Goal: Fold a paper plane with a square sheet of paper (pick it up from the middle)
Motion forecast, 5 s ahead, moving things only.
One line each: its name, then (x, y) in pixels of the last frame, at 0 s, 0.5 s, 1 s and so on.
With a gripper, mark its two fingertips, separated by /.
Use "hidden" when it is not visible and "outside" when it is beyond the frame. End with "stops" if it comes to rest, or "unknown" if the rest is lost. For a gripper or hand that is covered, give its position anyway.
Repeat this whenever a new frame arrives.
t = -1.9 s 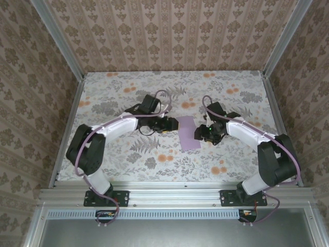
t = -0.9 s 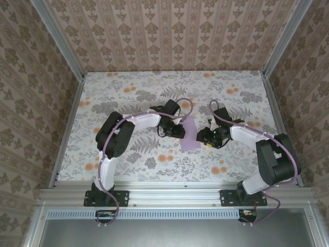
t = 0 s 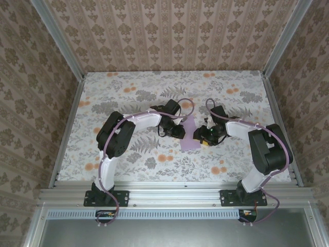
robot's left gripper: (180, 137)/(182, 138) (180, 137)/(182, 138) (180, 137)/(182, 138) (179, 137)/(182, 138) (180, 137)/(182, 138) (180, 137)/(182, 138) (180, 137)/(182, 138) (179, 137)/(182, 137) (174, 133)/(177, 133) (178, 128)/(181, 128) (177, 130)/(180, 130)
robot's right gripper: (193, 139)/(200, 142) (190, 139)/(197, 142) (188, 138)/(194, 142) (189, 139)/(194, 142) (192, 140)/(193, 141) (188, 136)/(188, 137) (185, 136)/(186, 136) (185, 138)/(186, 138) (186, 139)/(186, 139) (185, 139)/(186, 139) (184, 137)/(184, 137)

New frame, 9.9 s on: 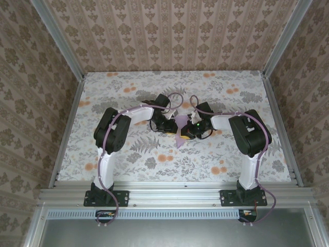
robot's right gripper: (179, 136)/(180, 137) (180, 136)/(180, 137) (179, 137)/(180, 137) (179, 137)/(180, 137) (179, 136)/(180, 137) (179, 136)/(181, 137) (176, 140)/(177, 140) (178, 143)/(179, 144) (177, 144)/(178, 144) (174, 145)/(175, 146) (174, 149)/(176, 149)

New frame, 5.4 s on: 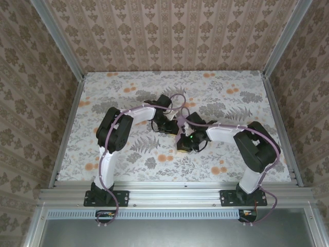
robot's right gripper: (177, 150)/(178, 150) (182, 138)/(182, 139) (184, 137)/(184, 137) (192, 133)/(193, 133) (185, 131)/(186, 132) (187, 130)/(187, 130) (193, 128)/(194, 128) (186, 128)/(187, 128) (191, 128)/(192, 128) (193, 127)/(196, 128) (189, 129)/(192, 131)

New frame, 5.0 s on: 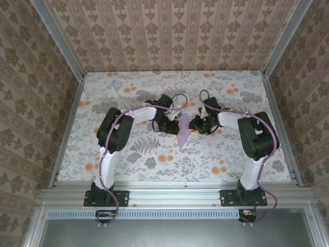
robot's right gripper: (189, 129)/(192, 131) (187, 128)/(190, 130) (186, 131)/(189, 133) (186, 134)/(187, 135) (183, 133)/(185, 134) (183, 132)/(185, 133) (184, 130)/(185, 131) (182, 131)/(182, 131) (180, 130)/(180, 131) (179, 131)/(179, 131) (179, 133)/(179, 133)

